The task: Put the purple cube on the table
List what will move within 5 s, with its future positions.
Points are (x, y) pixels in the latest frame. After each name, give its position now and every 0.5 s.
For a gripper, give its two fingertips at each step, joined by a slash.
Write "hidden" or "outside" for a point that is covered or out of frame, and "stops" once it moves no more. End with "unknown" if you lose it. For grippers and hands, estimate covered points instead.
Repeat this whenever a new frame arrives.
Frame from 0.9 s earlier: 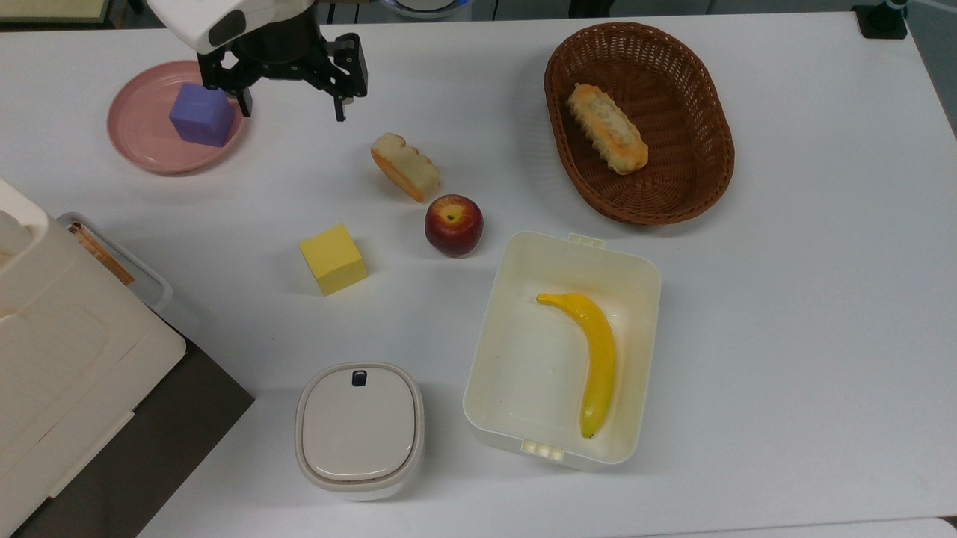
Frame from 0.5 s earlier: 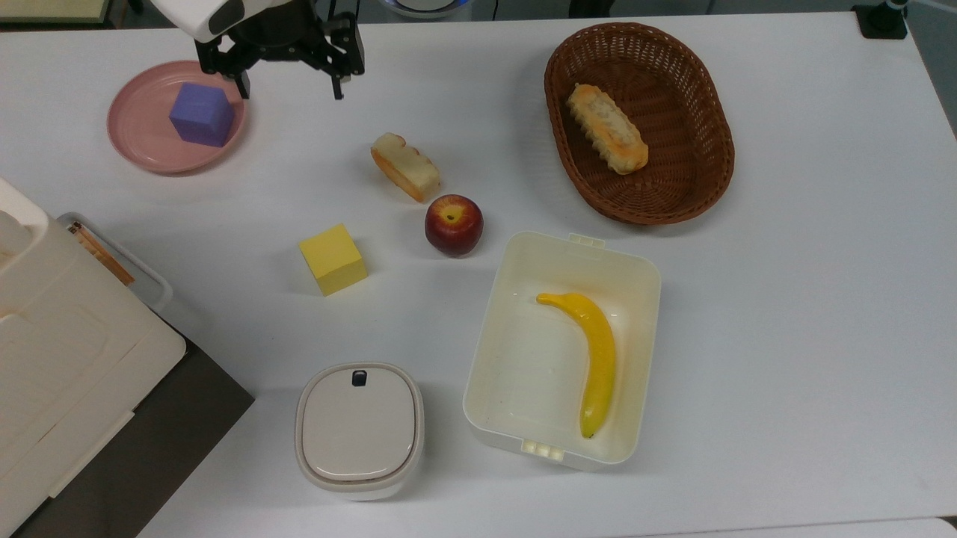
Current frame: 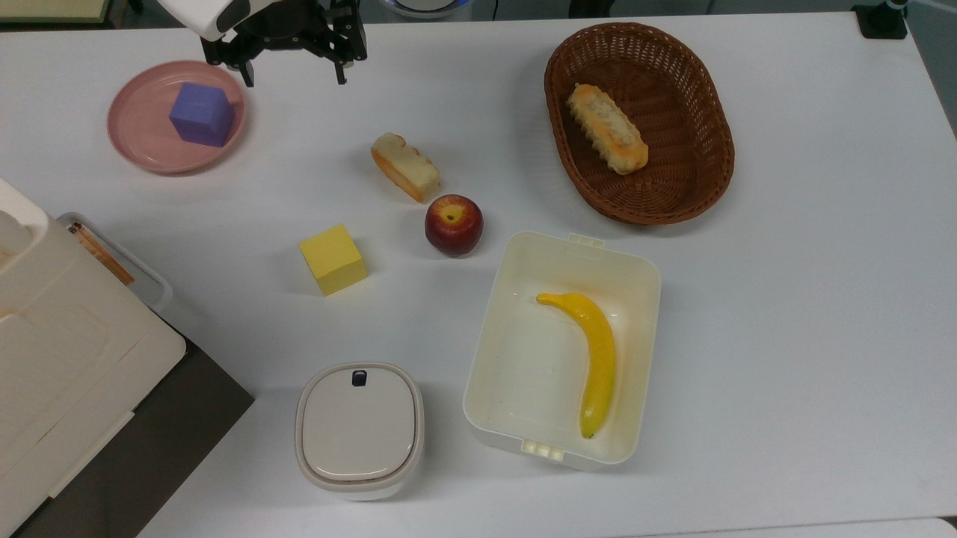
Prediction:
purple cube: (202, 114) (202, 114) (202, 114) (202, 114) (202, 114) (202, 114) (202, 114) (203, 115) (205, 115) (198, 111) (254, 138)
gripper: (252, 78)/(335, 75) (225, 47)/(308, 46) (182, 60)/(258, 65) (157, 82)/(226, 85) (156, 91)/(221, 95) (157, 95)/(221, 98) (159, 97)/(221, 101) (168, 100)/(224, 102) (182, 100)/(214, 102) (173, 93)/(207, 94) (229, 119)/(264, 119)

